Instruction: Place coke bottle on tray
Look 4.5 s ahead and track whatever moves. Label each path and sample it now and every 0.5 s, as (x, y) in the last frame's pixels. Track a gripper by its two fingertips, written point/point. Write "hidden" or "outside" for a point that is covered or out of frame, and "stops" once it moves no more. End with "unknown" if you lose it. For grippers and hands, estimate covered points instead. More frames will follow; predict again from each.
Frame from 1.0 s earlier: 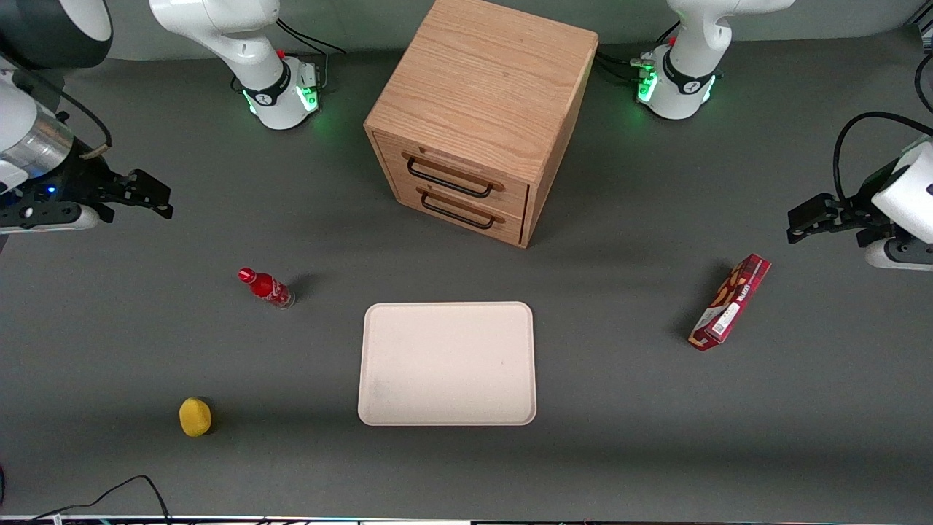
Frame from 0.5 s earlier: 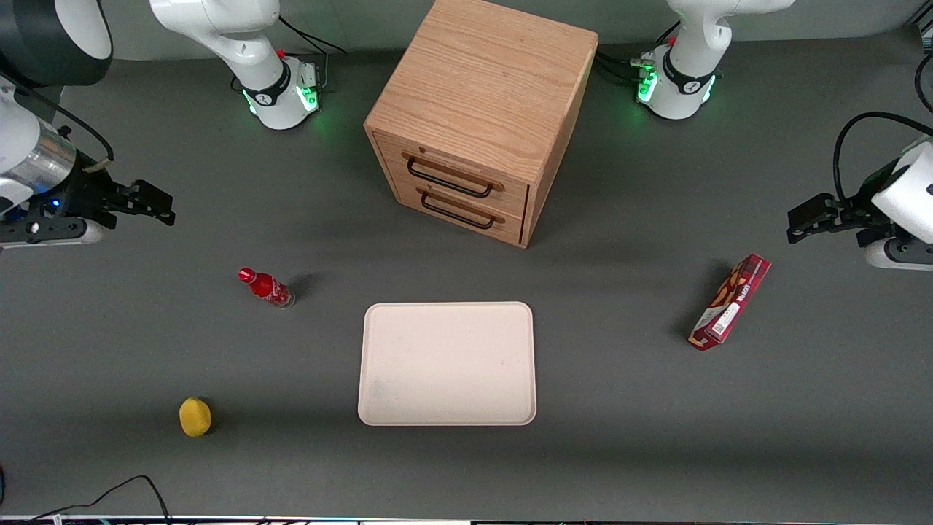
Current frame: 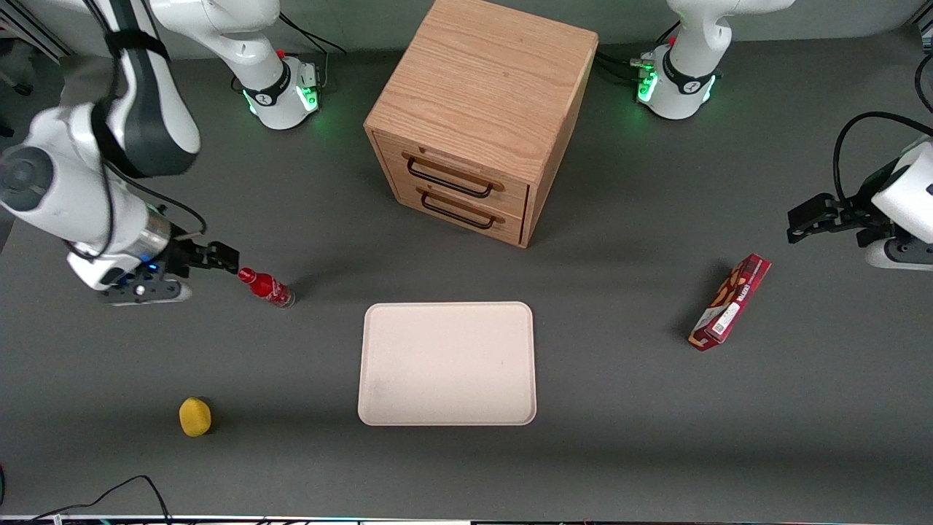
red coke bottle: (267, 287) (267, 287) (267, 288) (253, 280) (218, 262) (214, 289) (338, 369) (354, 381) (370, 393) (373, 395)
gripper: (188, 273)/(234, 269) (217, 281)/(258, 278) (226, 280)/(263, 277) (240, 279)/(254, 278) (182, 247)/(198, 247) (172, 281)/(190, 281) (317, 362)/(332, 365) (345, 382)/(359, 385) (349, 382)/(368, 387) (297, 351)/(344, 362)

